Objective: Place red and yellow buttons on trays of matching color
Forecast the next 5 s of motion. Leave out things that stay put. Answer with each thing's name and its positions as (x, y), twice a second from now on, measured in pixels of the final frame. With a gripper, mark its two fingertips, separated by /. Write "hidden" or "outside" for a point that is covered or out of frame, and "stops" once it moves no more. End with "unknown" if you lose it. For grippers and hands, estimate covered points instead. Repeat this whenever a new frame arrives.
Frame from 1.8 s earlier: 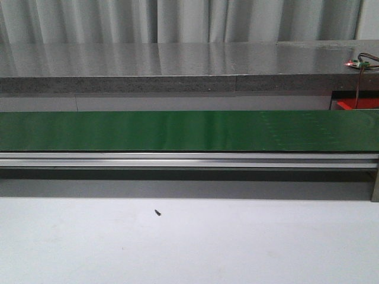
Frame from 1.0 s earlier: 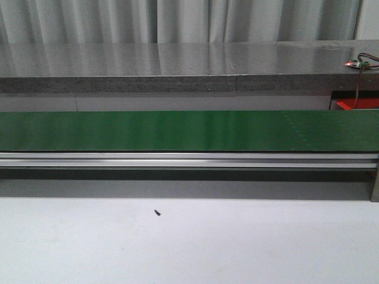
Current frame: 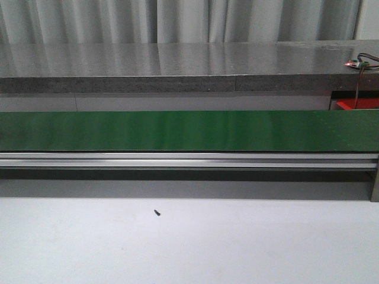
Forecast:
yellow push button: hidden hidden hidden hidden hidden (6, 108) (19, 107) (32, 106) (49, 106) (66, 106) (83, 106)

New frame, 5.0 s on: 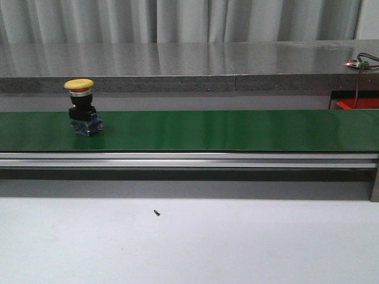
yellow push button: (83, 106) (97, 106) (114, 106) (132, 106) (148, 106) (165, 106) (183, 106) (200, 106) (217, 106) (234, 106) (252, 106)
yellow push button: hidden hidden hidden hidden hidden (1, 121) (7, 112) (21, 112) (36, 111) (53, 111) (70, 111)
robot's right gripper: outside outside outside outside outside outside outside outside outside outside (328, 25)/(348, 26)

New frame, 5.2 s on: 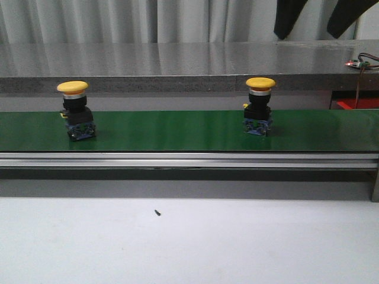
yellow push button: (259, 106) (276, 106) hidden hidden hidden hidden hidden hidden hidden hidden hidden
yellow push button: (77, 111) (94, 111) (110, 111) (127, 111) (143, 111) (159, 111) (176, 111) (193, 111) (209, 111) (226, 111) (244, 110)
robot's right gripper: (291, 34)/(333, 35) (259, 68)/(299, 67) (267, 100)/(304, 99) (283, 104)/(305, 103) (341, 55)/(366, 54) outside outside outside outside outside outside

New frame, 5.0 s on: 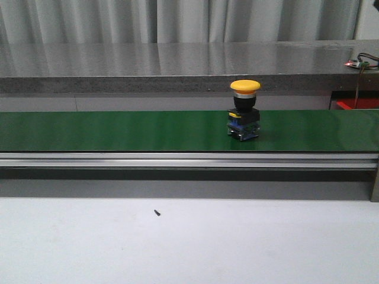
yellow push button: (244, 110) (262, 110) (280, 110) (300, 110) (316, 111) hidden hidden hidden hidden hidden hidden
robot's right gripper: outside (326, 60)/(372, 62) (284, 63)/(326, 64) (287, 101)/(327, 98) (303, 120)/(329, 117) (333, 85)/(361, 84) outside outside stops

